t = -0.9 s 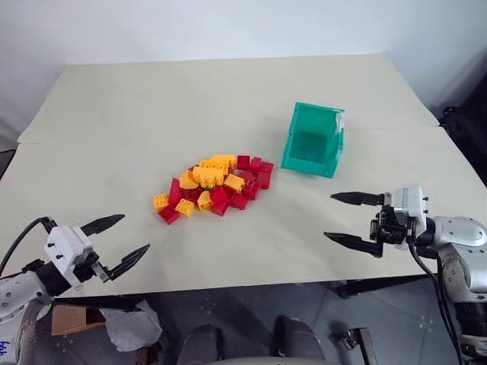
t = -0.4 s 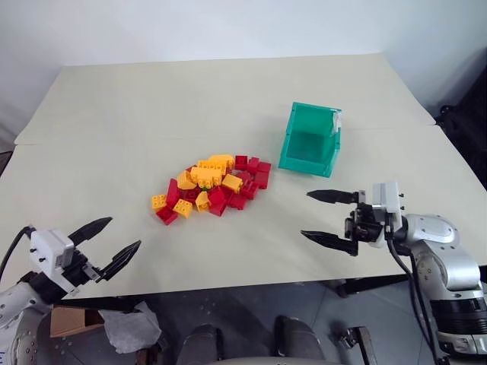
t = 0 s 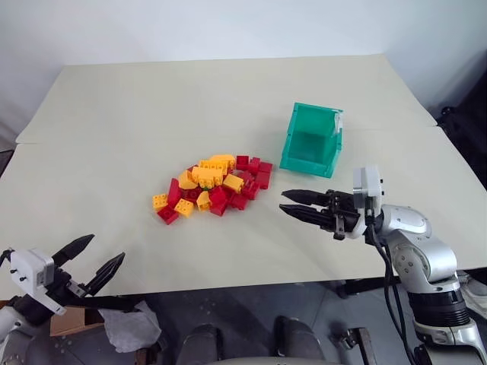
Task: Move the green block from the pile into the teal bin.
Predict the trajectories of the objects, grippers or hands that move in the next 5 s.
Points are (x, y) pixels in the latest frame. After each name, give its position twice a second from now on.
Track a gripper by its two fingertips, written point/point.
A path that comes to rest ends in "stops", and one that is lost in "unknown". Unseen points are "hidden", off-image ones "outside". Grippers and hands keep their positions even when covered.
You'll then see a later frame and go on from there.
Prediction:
green block: (206, 186) (206, 186) (199, 188) (197, 186) (193, 187) (195, 191) (198, 196) (196, 198) (196, 198) (194, 198) (203, 172)
long yellow block: (207, 176) (207, 176) (199, 178) hidden (202, 162) (206, 161) (210, 161) (208, 161) (209, 161) hidden (210, 160)
studded yellow block: (213, 167) (213, 167) (205, 168) (194, 162) (183, 159) (184, 158) stops
rounded yellow block: (222, 161) (222, 161) (215, 162) hidden (202, 152) (206, 152) (211, 151) stops
square yellow block: (233, 183) (234, 183) (226, 183) (226, 185) (216, 186) (217, 186) (222, 185) (220, 186) (221, 188) hidden (223, 187)
sloped yellow block: (204, 201) (204, 201) (196, 202) (192, 203) (187, 206) (187, 208) (189, 210) (186, 212) (186, 211) (178, 217) (180, 216)
sloped red block: (218, 208) (218, 208) (211, 209) (208, 210) (203, 212) (202, 223) (203, 237) (200, 243) stops
glossy red block: (218, 196) (218, 196) (210, 197) (206, 198) (201, 200) (200, 209) (201, 220) (199, 225) stops
small red block: (238, 202) (238, 202) (231, 203) (227, 203) (222, 204) (225, 205) (231, 206) stops
small red block: (250, 190) (250, 190) hidden (238, 192) (233, 194) (239, 197) (249, 201) stops
left gripper: (95, 234)/(126, 252) (106, 240)/(113, 244) (114, 239)/(117, 242) (119, 230)/(140, 244) (135, 220)/(159, 239) (136, 218)/(161, 239) (134, 218)/(160, 241) (140, 219)/(164, 245) (139, 221)/(164, 246) (138, 219)/(163, 244) (147, 213)/(173, 240)
right gripper: (281, 193)/(279, 206) (248, 205)/(248, 208) (212, 197)/(212, 199) (193, 178)/(193, 181) (186, 175)/(188, 178) (223, 177)/(222, 190) (270, 180)/(264, 204) (252, 174)/(244, 204) (207, 179)/(198, 208) (192, 188)/(186, 209) (200, 160)/(197, 178)

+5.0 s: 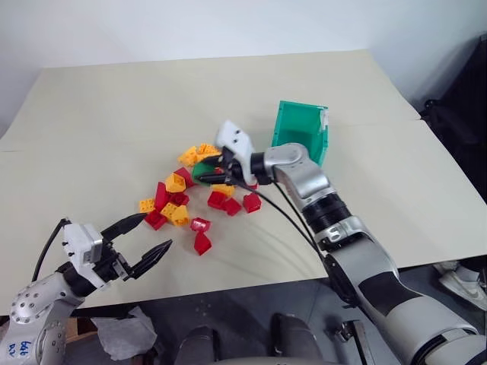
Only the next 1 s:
green block: (203, 172) (313, 109) (294, 133)
left gripper: (147, 213)/(173, 240) (204, 173)/(226, 203) (208, 171)/(231, 199)
right gripper: (200, 160)/(197, 178) (314, 101)/(301, 110) (312, 107)/(290, 124)

